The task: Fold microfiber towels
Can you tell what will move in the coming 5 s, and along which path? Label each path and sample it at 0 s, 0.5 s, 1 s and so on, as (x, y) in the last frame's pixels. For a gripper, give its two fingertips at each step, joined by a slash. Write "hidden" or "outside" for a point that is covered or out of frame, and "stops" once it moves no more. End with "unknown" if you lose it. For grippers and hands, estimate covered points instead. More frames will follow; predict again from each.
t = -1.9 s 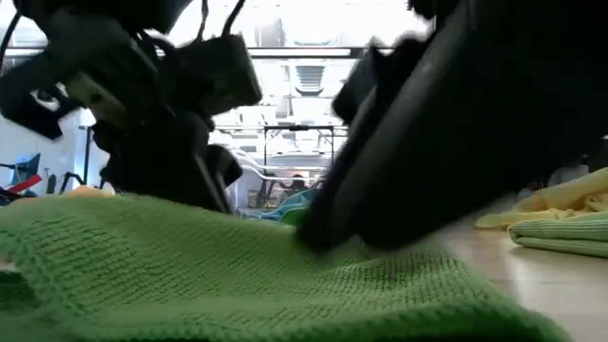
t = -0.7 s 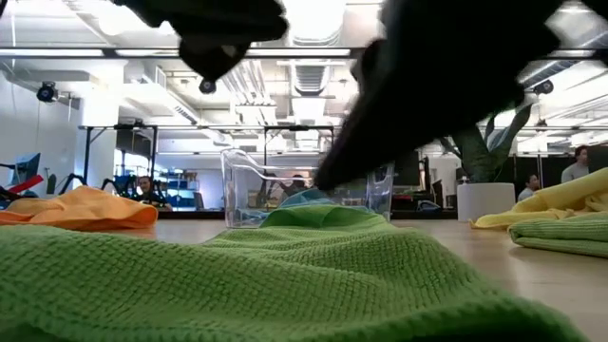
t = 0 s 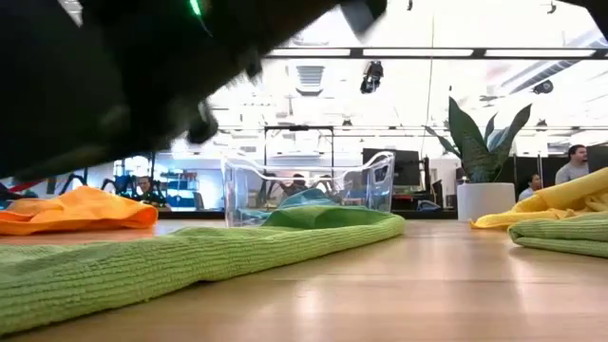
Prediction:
green microfiber towel: (171, 262) (171, 262) (169, 260) (166, 243) stops
robot's left gripper: outside outside outside outside (68, 65)/(63, 58) outside outside outside outside outside (35, 118)/(24, 106)
robot's right gripper: outside/(4, 175) (217, 137)/(224, 134) (360, 235)/(357, 229) (327, 148)/(325, 162) (340, 129)/(334, 138) (351, 138)/(343, 145) (346, 139)/(336, 144) (337, 137)/(328, 141) (339, 143)/(332, 147) (366, 162)/(361, 156) (276, 220)/(277, 219)

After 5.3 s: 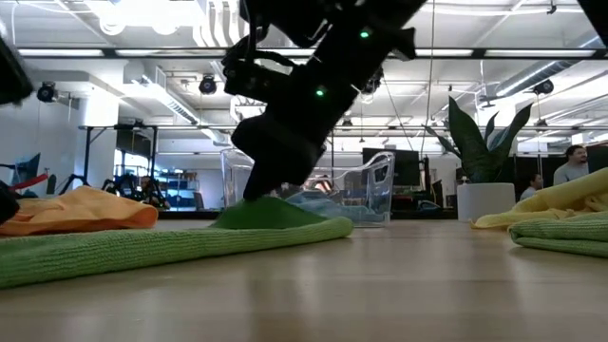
green microfiber towel: (166, 242) (158, 243) (149, 244) (147, 244) (147, 244) (148, 244) (182, 238) (301, 216) (356, 211) (344, 208) (335, 210)
robot's right gripper: (248, 199)/(248, 199) (275, 185)/(275, 185) (248, 221)/(248, 221) (283, 193)/(285, 193) (239, 191)/(269, 194) (247, 237)/(270, 234) (310, 223)/(310, 223) (384, 118)/(384, 118) (353, 165)/(353, 165) (326, 166)/(326, 166) (306, 190)/(306, 190)

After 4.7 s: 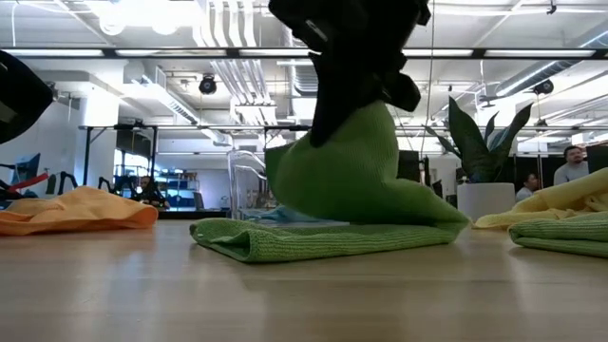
green microfiber towel: (340, 203) (331, 214) (323, 221) (319, 228) (313, 231) (304, 232) stops
robot's left gripper: outside outside outside outside (46, 112)/(33, 101) (96, 122)/(90, 115) (65, 55)/(53, 43) (58, 25)/(39, 0) (90, 47)/outside outside outside
robot's right gripper: (317, 149)/(317, 149) (298, 191)/(298, 191) (283, 188)/(283, 188) (232, 157)/(255, 168) (272, 198)/(289, 192) (205, 210)/(224, 206) (230, 190)/(256, 189) (243, 98)/(283, 112) (231, 55)/(274, 76) (283, 101)/(316, 107) (319, 151)/(339, 148)

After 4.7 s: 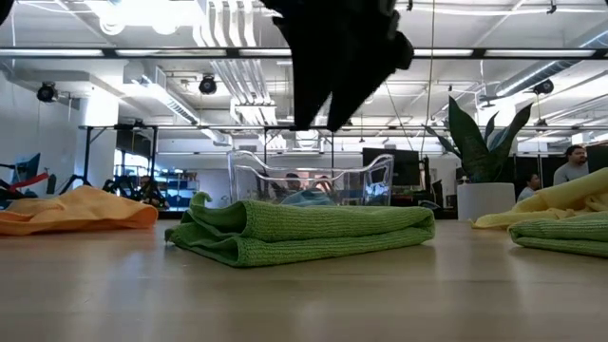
green microfiber towel: (300, 233) (300, 233) (300, 233) (300, 233) (300, 233) (300, 233) (300, 233) (300, 233) (354, 225) (388, 222) (388, 222)
robot's left gripper: outside outside outside outside outside (174, 15)/outside (193, 39)/(191, 18) (206, 50)/(208, 33) (204, 51)/(208, 36) (164, 107)/(165, 99) (57, 162)/(48, 159)
robot's right gripper: (304, 128)/(331, 130) (302, 129)/(312, 129) (301, 87)/(301, 87) (271, 59)/(271, 59) (259, 39)/(259, 39) (247, 10)/(247, 10) (324, 116)/(324, 116) (330, 184)/(330, 184) (401, 227)/(401, 227) (382, 126)/(382, 126) (368, 113)/(369, 113)

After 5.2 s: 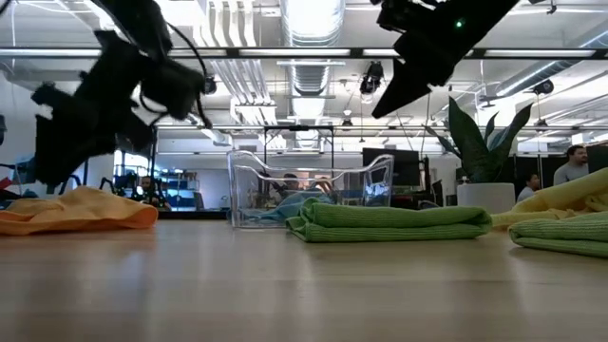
orange microfiber towel: (76, 213) (74, 213) (72, 213) (93, 155) (107, 163) (120, 171) (132, 176) (142, 176) (157, 174) (172, 172) (187, 170)
robot's left gripper: (47, 179)/(36, 176) (53, 199)/(42, 201) (16, 196)/(16, 196) (92, 53)/(92, 53) outside (185, 9)/(185, 9) (183, 26)/(183, 26) (183, 23)/(181, 20) (209, 123)/(196, 106) (176, 213)/(160, 200) (170, 130)/(170, 130)
robot's right gripper: (374, 118)/(376, 117) (381, 125)/(383, 123) (384, 127)/(386, 125) (375, 120)/(376, 118) (278, 60)/(279, 63) (190, 83)/(191, 93) (180, 29)/(181, 44) (211, 50)/(211, 50) (396, 147)/(396, 147) (431, 189)/(431, 189) (410, 145)/(410, 145)

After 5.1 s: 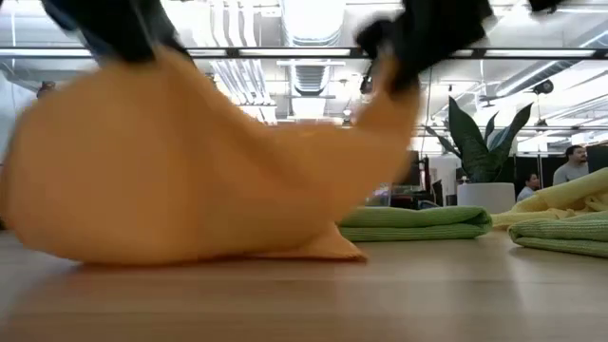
orange microfiber towel: (190, 169) (244, 115) (207, 118) (174, 115) (165, 131) (174, 163) (171, 190) (167, 218) (162, 230) (157, 239) (161, 245)
robot's left gripper: (151, 68)/(151, 68) outside outside outside outside outside (28, 174)/(28, 174) (18, 166)/(18, 166) (4, 180)/(4, 180) (28, 188)/(28, 188) (31, 176)/(12, 177)
robot's right gripper: (388, 94)/(388, 94) outside outside outside outside (242, 74)/(242, 74) (282, 183)/(282, 183) (283, 197)/(283, 197) (268, 197)/(268, 197) (264, 229)/(267, 228) (256, 204)/(268, 198)

